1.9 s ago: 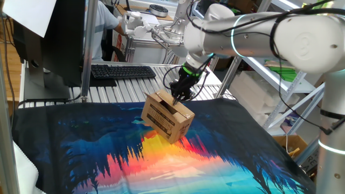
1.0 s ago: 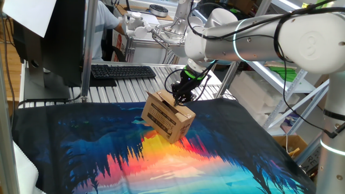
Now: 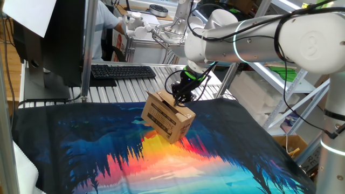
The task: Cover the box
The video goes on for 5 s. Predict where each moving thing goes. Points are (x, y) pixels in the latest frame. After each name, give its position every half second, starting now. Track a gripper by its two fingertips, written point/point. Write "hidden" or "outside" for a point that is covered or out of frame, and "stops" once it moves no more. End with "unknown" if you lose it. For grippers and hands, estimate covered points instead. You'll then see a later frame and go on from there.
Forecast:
gripper: (176, 105)/(176, 105) (176, 105)/(176, 105) (175, 104)/(175, 104) (172, 101)/(172, 101) (170, 98)/(170, 98) (172, 97)/(172, 97) (174, 93)/(174, 93) (173, 92)/(176, 94) (173, 93)/(177, 95) (170, 93)/(170, 94) (164, 98)/(164, 98)

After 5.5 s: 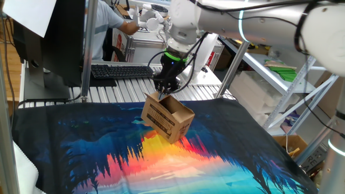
gripper: (160, 99)/(160, 99) (157, 101)/(157, 101) (156, 104)/(156, 104) (158, 104)/(158, 104) (157, 106)/(157, 106) (158, 104)/(158, 104) (160, 99)/(160, 99) (161, 98)/(161, 98) (155, 100)/(155, 100) (153, 104)/(153, 104) (157, 102)/(157, 102)

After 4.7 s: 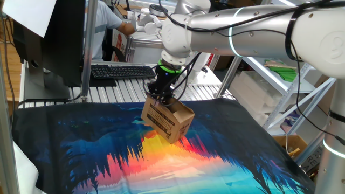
gripper: (155, 105)/(155, 105) (157, 101)/(157, 101) (159, 99)/(159, 99) (160, 98)/(160, 98) stops

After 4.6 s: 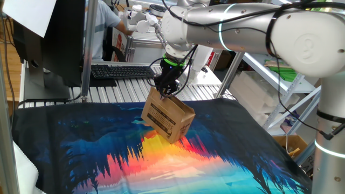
gripper: (162, 99)/(162, 99) (163, 98)/(163, 98) (165, 98)/(165, 98) (167, 98)/(167, 98) (166, 103)/(166, 103) (165, 105)/(165, 105) (165, 105)/(165, 105) (167, 102)/(167, 102) (171, 99)/(171, 99) (173, 93)/(173, 93) (173, 93)/(173, 93)

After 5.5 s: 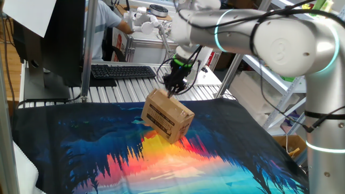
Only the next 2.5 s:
gripper: (168, 97)/(168, 97) (166, 99)/(166, 99) (170, 94)/(170, 94) (171, 92)/(171, 92) (169, 91)/(169, 91) (175, 90)/(175, 90)

